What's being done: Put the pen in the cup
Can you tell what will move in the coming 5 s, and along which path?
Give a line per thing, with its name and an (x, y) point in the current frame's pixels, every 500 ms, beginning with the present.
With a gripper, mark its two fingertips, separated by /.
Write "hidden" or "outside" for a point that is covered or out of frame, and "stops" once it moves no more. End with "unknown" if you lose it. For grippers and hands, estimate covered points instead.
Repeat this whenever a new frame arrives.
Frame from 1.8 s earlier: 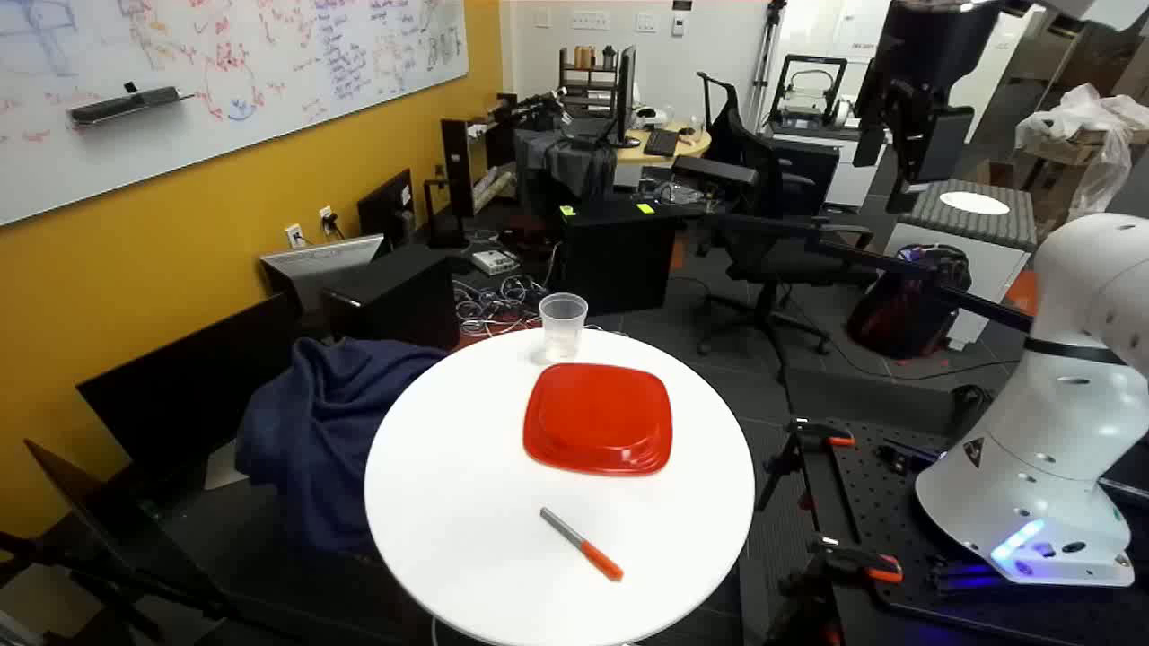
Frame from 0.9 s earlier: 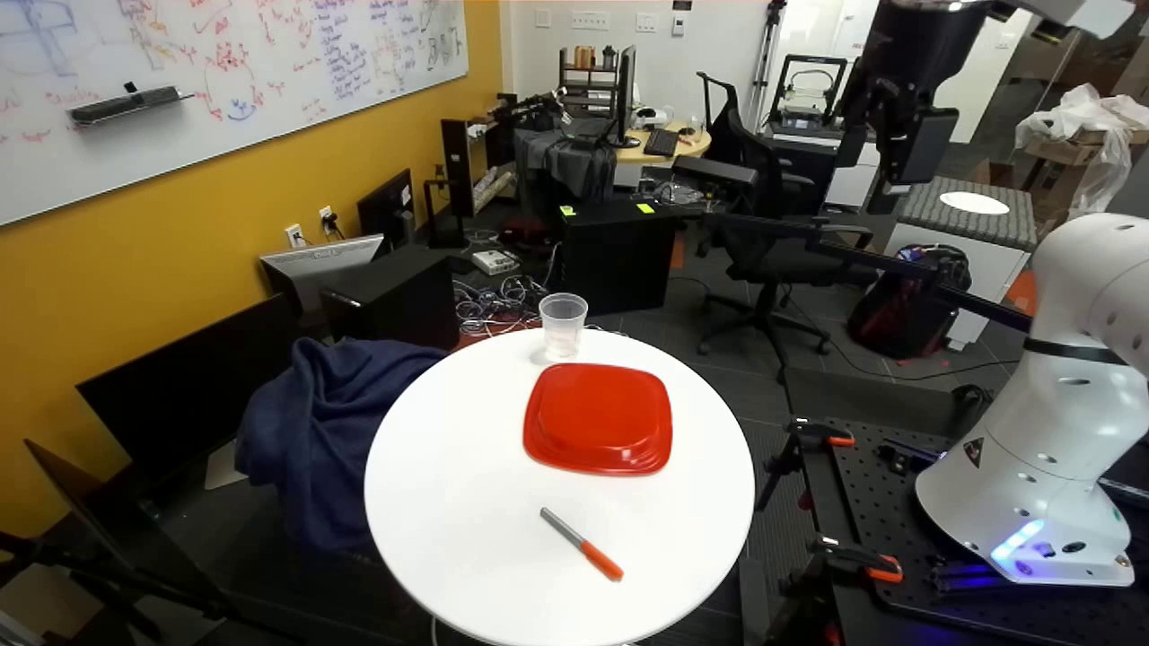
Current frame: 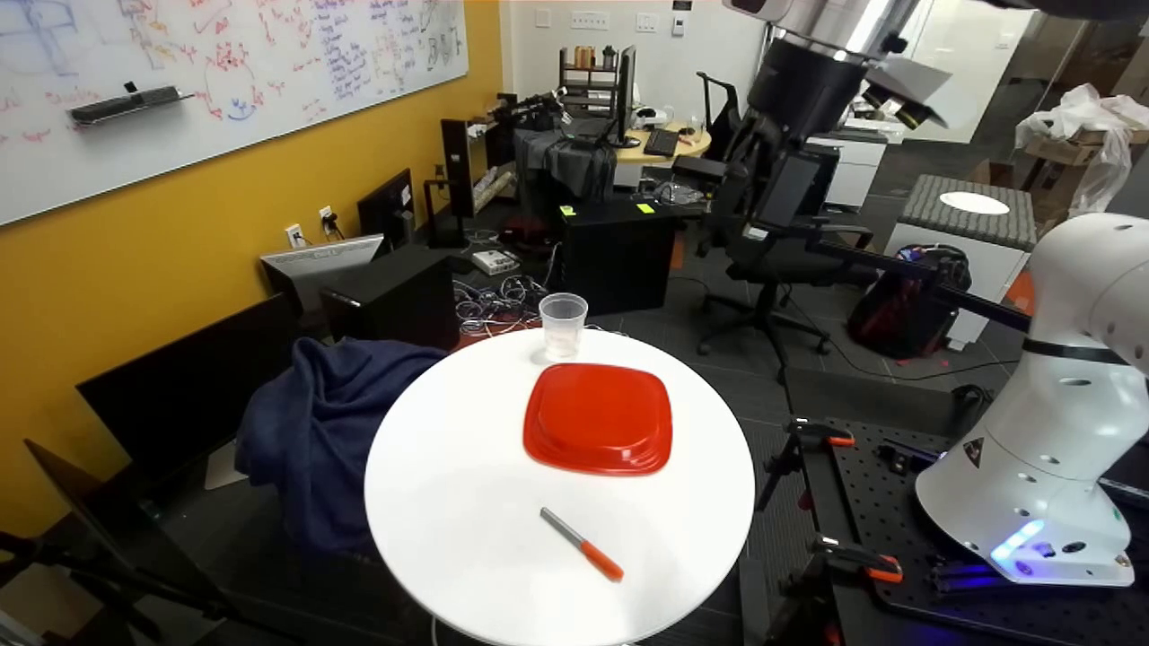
gripper: (716, 215)/(732, 255) (644, 276)/(638, 308) (610, 353)/(589, 387) (599, 370)/(575, 405) (599, 373)/(572, 406) (590, 407)/(552, 434) (572, 434)/(530, 462) (566, 468)/(522, 501) (570, 484)/(524, 517) (573, 499)/(527, 532) (581, 508)/(533, 541)

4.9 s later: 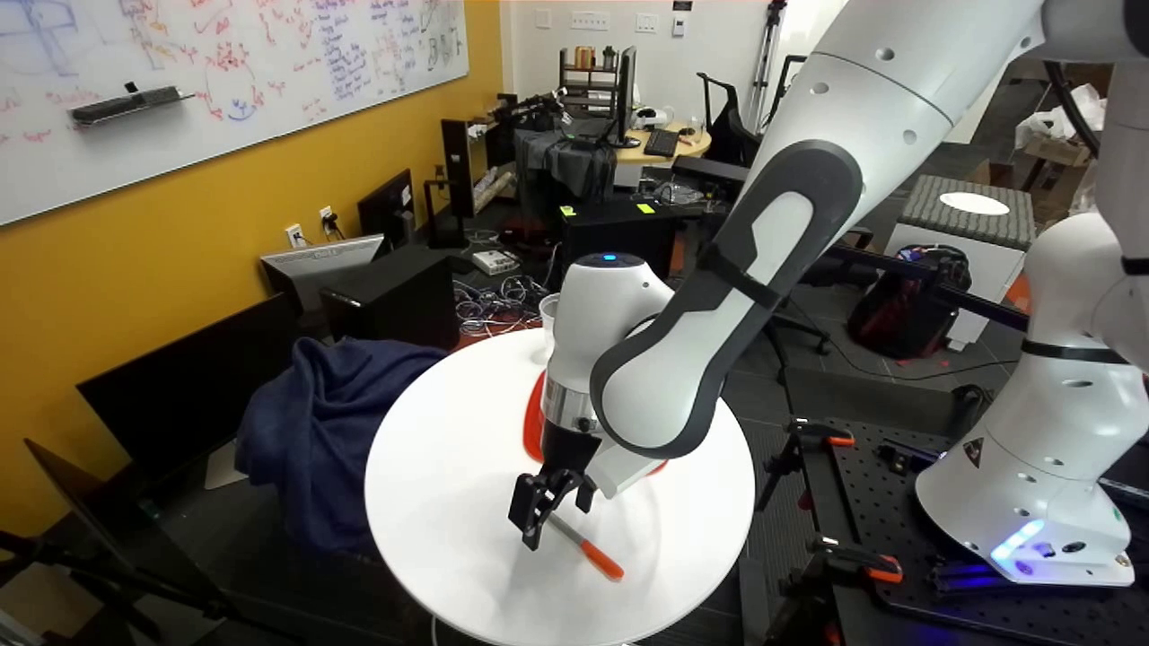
gray pen with orange cap: (582, 544) (582, 544) (582, 544) (582, 544) (583, 543) (590, 538) (578, 506) (567, 473) (555, 437) (555, 379) (567, 329)
gripper: (579, 506)/(532, 539) (589, 514)/(542, 547) (596, 520)/(551, 550) (598, 512)/(558, 538) (597, 508)/(561, 531) (581, 518)/(574, 523) (575, 516)/(569, 521) (561, 483)/(555, 488) (545, 422)/(538, 427) (543, 358)/(536, 362) (560, 314)/(552, 317)

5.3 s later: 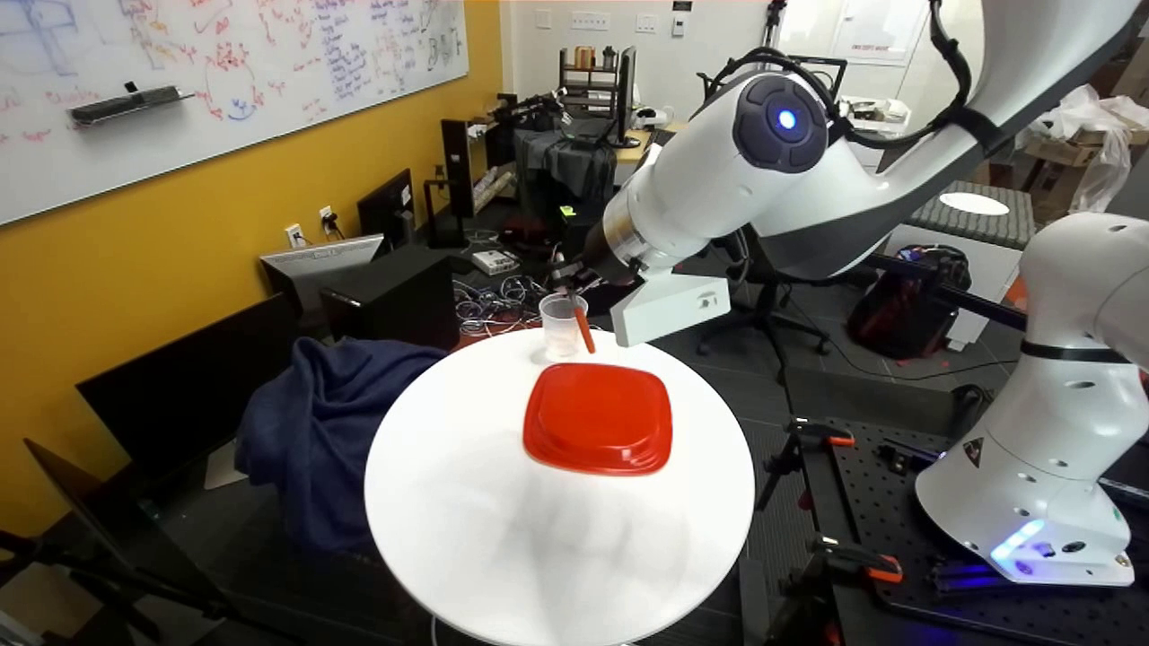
gray pen with orange cap: (576, 307) (593, 262) (600, 239) (592, 230) (583, 232) (573, 241) (563, 260) (556, 282) (552, 299) (554, 309) (559, 318)
gripper: (571, 289)/(564, 291) (590, 245)/(583, 246) (599, 223)/(592, 223) (593, 211)/(586, 211) (584, 215)/(578, 215) (574, 222)/(567, 222) (563, 234)/(556, 235) (555, 253)/(549, 253) (552, 266)/(546, 266) (559, 271)/(535, 274) (570, 270)/(524, 275)

